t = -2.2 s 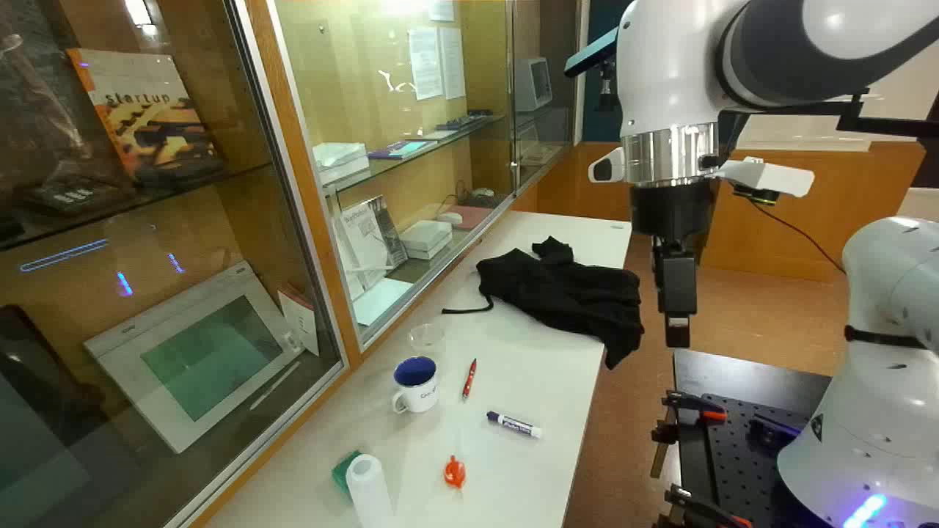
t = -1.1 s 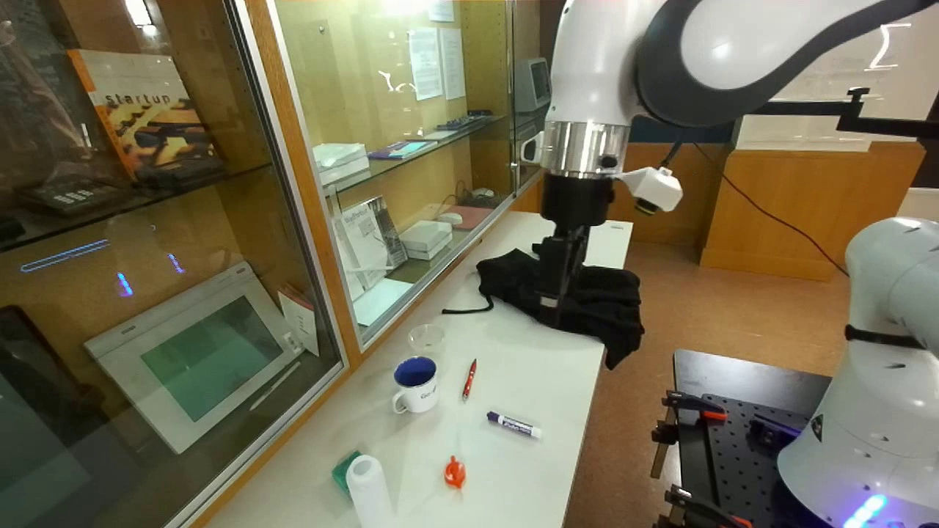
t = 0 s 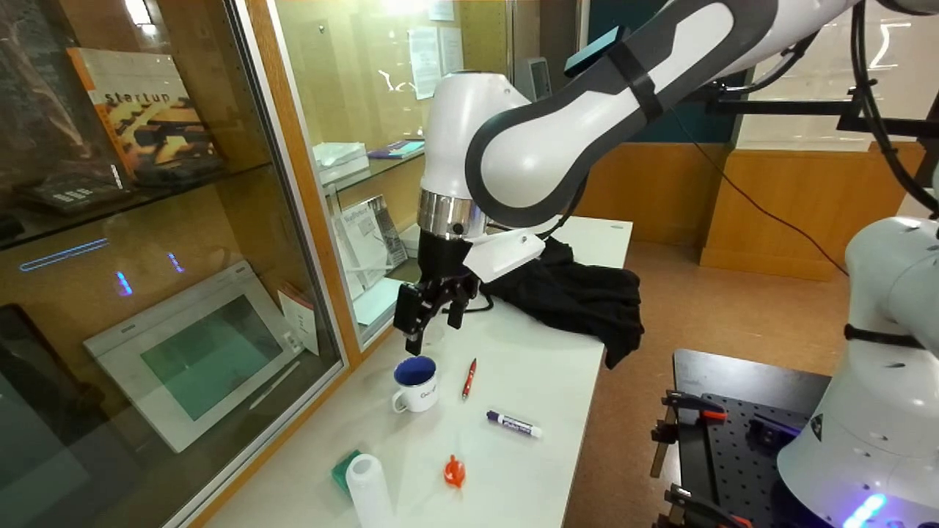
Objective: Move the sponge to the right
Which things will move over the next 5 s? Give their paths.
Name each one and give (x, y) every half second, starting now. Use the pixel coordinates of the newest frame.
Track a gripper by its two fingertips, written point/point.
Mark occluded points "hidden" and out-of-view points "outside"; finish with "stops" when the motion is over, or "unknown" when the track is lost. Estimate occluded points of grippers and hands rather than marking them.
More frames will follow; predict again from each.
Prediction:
green sponge: (352, 474) (352, 474) (352, 474) (352, 474) (352, 474) (352, 474) (352, 474) (352, 474) (352, 474) (357, 469) (358, 443)
gripper: (450, 326)/(413, 350) (419, 358)/(373, 370) (400, 393)/(355, 405) (398, 415)/(353, 428) (402, 425)/(358, 438) (395, 434)/(350, 452) (382, 438)/(338, 455) (380, 443)/(337, 458) (377, 452)/(347, 463) (361, 455)/(354, 457) (354, 433)/(351, 434)

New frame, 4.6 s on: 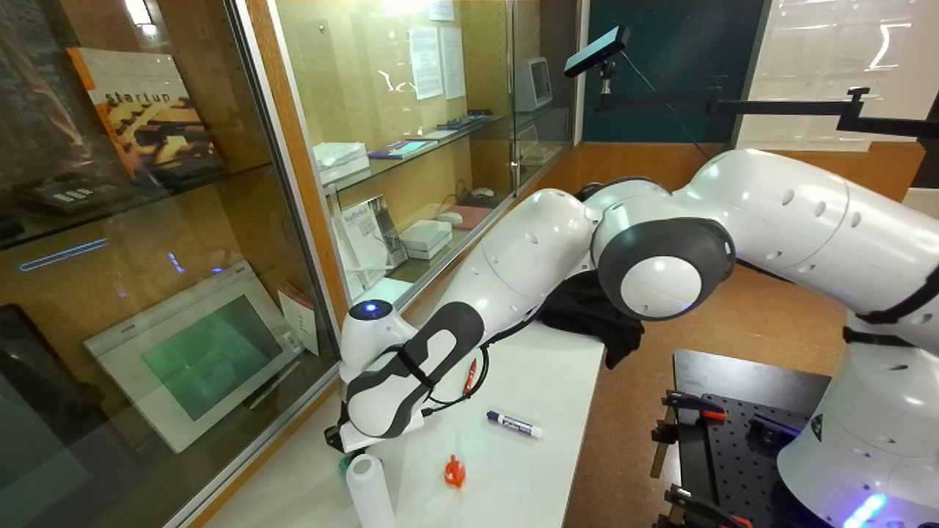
green sponge: (358, 468) (360, 434) (389, 373) (433, 353) (443, 340) (475, 336) (490, 356) (497, 359) (504, 358) (518, 352) (537, 343)
gripper: (360, 455)/(356, 456) (355, 418)/(353, 419) (384, 359)/(382, 359) (430, 340)/(428, 340) (440, 329)/(438, 329) (476, 325)/(475, 324) (497, 346)/(495, 346) (498, 352)/(497, 352) (509, 354)/(507, 353) (522, 347)/(521, 346) (545, 336)/(544, 336)

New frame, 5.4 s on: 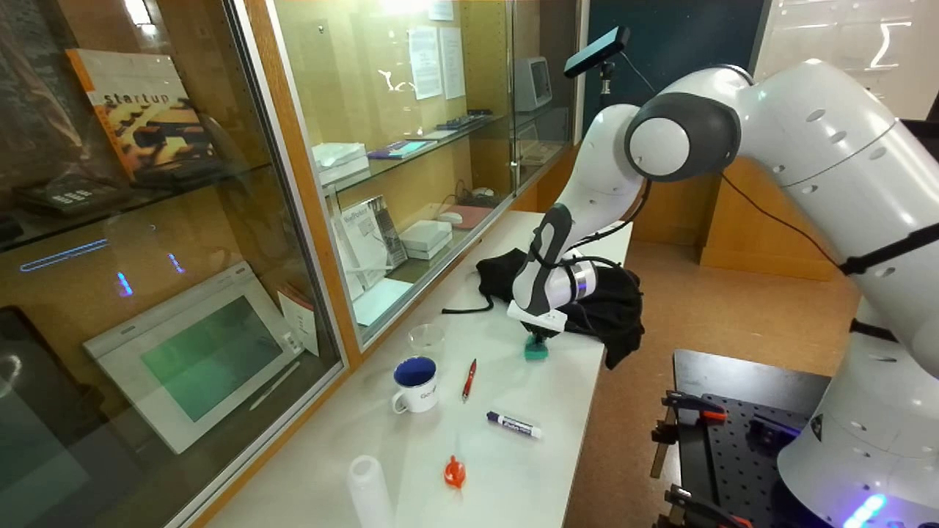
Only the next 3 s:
green sponge: (536, 349) (529, 374) (525, 387) (534, 372) (541, 358) (512, 347) (491, 339)
gripper: (541, 342)/(539, 341) (530, 364)/(528, 364) (524, 378)/(522, 378) (538, 362)/(536, 362) (548, 352)/(547, 351) (522, 341)/(520, 341) (505, 333)/(492, 326)

